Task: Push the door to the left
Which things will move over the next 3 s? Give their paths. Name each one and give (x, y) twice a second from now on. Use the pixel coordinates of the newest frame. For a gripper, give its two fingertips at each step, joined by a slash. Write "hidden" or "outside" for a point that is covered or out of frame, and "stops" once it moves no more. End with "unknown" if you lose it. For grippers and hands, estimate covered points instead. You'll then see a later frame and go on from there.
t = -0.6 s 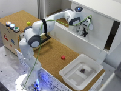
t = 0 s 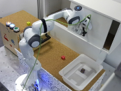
white sliding cabinet door: (88, 25) (87, 24) (86, 24) (84, 23) (83, 22) (80, 21) (78, 20)
gripper: (85, 28)/(83, 27) (84, 27)/(82, 26) (83, 27)/(81, 26) (81, 26)/(80, 25) (80, 25)/(78, 24) (78, 24)/(76, 23) (75, 23)/(73, 22)

